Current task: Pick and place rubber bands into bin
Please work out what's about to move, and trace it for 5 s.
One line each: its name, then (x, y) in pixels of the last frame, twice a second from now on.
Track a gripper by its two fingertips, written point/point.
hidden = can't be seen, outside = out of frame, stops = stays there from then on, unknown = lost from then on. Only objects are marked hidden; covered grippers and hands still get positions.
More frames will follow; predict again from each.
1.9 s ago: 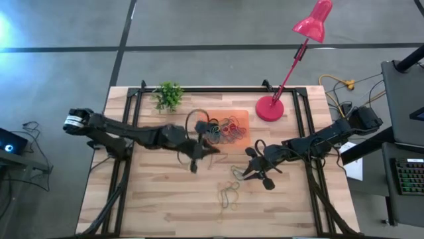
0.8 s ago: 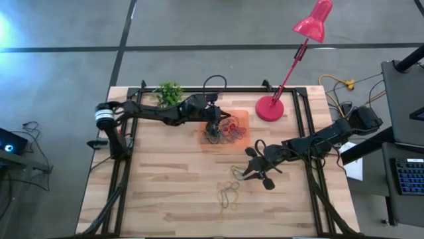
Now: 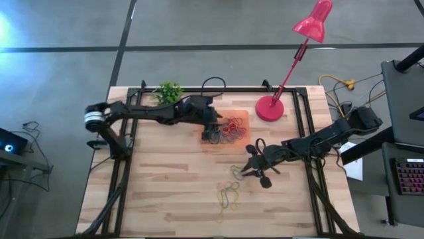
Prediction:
yellow rubber band: (237, 171) (237, 171) (237, 171) (237, 171) (237, 171) (236, 173) (237, 178) (238, 183) (244, 189) stops
grey rubber band: (238, 175) (238, 175) (238, 175) (238, 175) (238, 175) (238, 175) (238, 179) (238, 183) (241, 189) stops
robot's left gripper: (223, 117)/(223, 123) (204, 149)/(203, 156) (198, 155)/(197, 162) (198, 156)/(197, 163) (198, 155)/(197, 162) (198, 155)/(197, 162) (198, 156)/(197, 163) (200, 158)/(199, 165) stops
robot's right gripper: (242, 176)/(241, 173) (238, 174)/(238, 172) (241, 167)/(241, 165) (242, 168)/(242, 166) (242, 167)/(242, 167) (238, 168)/(238, 168) (239, 168)/(239, 168) (240, 174)/(240, 174) (241, 183)/(241, 183) stops

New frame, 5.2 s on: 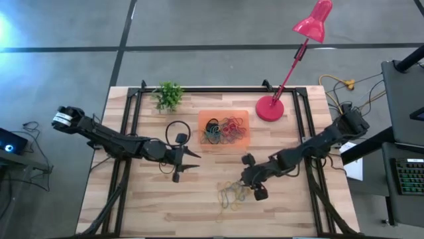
yellow rubber band: (245, 190) (248, 189) (247, 189) (247, 189) (247, 189) (240, 188) (231, 182) (225, 162) (225, 137) (225, 131) (224, 131)
robot's right gripper: (241, 186)/(240, 182) (249, 183)/(248, 181) (248, 185)/(247, 180) (249, 183)/(248, 180) (247, 181)/(247, 181) (236, 178)/(236, 178) (228, 174)/(228, 174) (224, 152)/(224, 152) (227, 123)/(227, 123) (233, 120)/(233, 120) (232, 128)/(232, 126)

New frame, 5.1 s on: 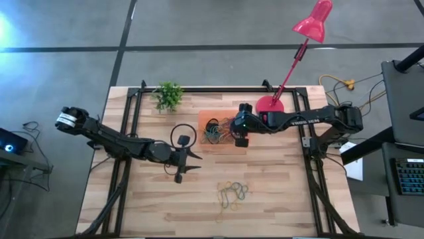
grey rubber band: (242, 193) (242, 193) (242, 193) (241, 192) (241, 192) (240, 191) (238, 185) (231, 165) (235, 131) (238, 123) (240, 123)
robot's right gripper: (232, 128)/(233, 124) (233, 157)/(232, 151) (240, 182)/(238, 177) (236, 185)/(235, 182) (236, 185)/(235, 183) (235, 183)/(235, 183) (234, 179)/(234, 179) (237, 158)/(237, 158) (240, 125)/(240, 125) (243, 113)/(243, 113) (244, 111)/(244, 111)

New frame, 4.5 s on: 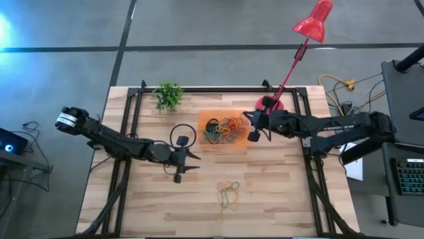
robot's left gripper: (201, 160)/(200, 166) (201, 160)/(200, 166) (202, 159)/(201, 166) (202, 159)/(201, 166) (202, 159)/(201, 166) (201, 167)/(199, 174) (213, 180)/(211, 186) (223, 187)/(221, 193) (224, 187)/(221, 193) (222, 186)/(221, 191) (221, 189)/(221, 189)
robot's right gripper: (243, 113)/(243, 113) (244, 111)/(244, 111) (244, 109)/(244, 109) (235, 113)/(235, 113) (228, 118)/(229, 114) (229, 128)/(231, 121) (241, 155)/(240, 149) (248, 175)/(246, 170) stops

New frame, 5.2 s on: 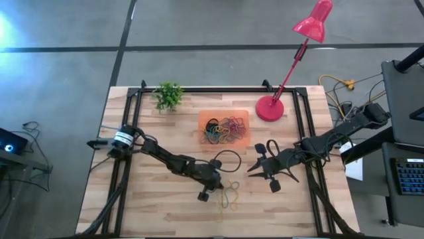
yellow rubber band: (222, 200) (225, 196) (223, 177) (220, 143) (218, 125) (220, 129) (222, 132) (224, 135) stops
robot's left gripper: (223, 188)/(223, 188) (227, 184)/(227, 184) (225, 164)/(225, 164) (221, 130)/(221, 130) (217, 112)/(217, 112) (218, 117)/(218, 117) (220, 133)/(219, 137) (219, 176)/(216, 180) (223, 184)/(220, 188) stops

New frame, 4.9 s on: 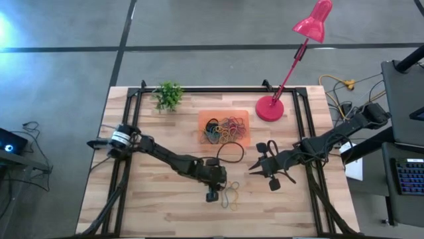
green rubber band: (229, 194) (229, 194) (228, 193) (227, 191) (227, 189) (227, 189) (227, 189) (227, 189) (223, 184) (220, 178) (215, 174)
yellow rubber band: (233, 199) (233, 199) (233, 199) (233, 198) (233, 198) (233, 198) (233, 198) (233, 197) (231, 191) (228, 185) (226, 180)
robot's left gripper: (224, 184)/(224, 187) (225, 188)/(225, 192) (221, 187)/(221, 188) (221, 182)/(221, 182) (220, 179)/(220, 179) (221, 178)/(221, 182) (225, 177)/(225, 183) (222, 177)/(222, 178) (221, 174)/(221, 174) (215, 167)/(215, 167) (214, 159)/(214, 159)

